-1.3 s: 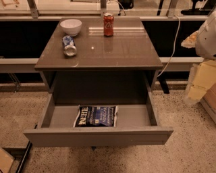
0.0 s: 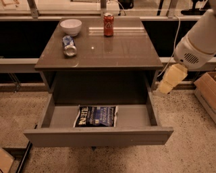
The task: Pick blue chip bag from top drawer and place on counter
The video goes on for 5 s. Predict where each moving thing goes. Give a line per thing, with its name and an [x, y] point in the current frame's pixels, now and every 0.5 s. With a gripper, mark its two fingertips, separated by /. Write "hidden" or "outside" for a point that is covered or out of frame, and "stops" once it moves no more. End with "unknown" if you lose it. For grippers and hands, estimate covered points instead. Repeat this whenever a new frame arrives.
robot gripper: [159, 94]/[181, 54] [152, 94]/[177, 57] [145, 95]/[173, 60] [132, 94]/[163, 65] [127, 94]/[159, 67] [119, 94]/[152, 74] [107, 96]/[142, 87] [100, 105]/[135, 99] [99, 112]/[130, 109] [101, 118]/[125, 117] [105, 118]/[118, 117]

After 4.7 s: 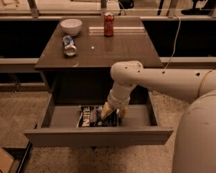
blue chip bag: [99, 117] [100, 116] [103, 115] [109, 107] [121, 89] [136, 68] [137, 54] [133, 45] [128, 36] [130, 43] [133, 51]
robot gripper: [103, 118]/[122, 117] [107, 117]/[118, 116] [113, 114]/[117, 113] [120, 105]/[124, 104] [133, 87]/[137, 86] [149, 65]/[152, 63] [150, 51]/[154, 50] [144, 42]/[148, 41] [138, 32]/[142, 32] [131, 31]/[149, 33] [125, 29]/[156, 34]

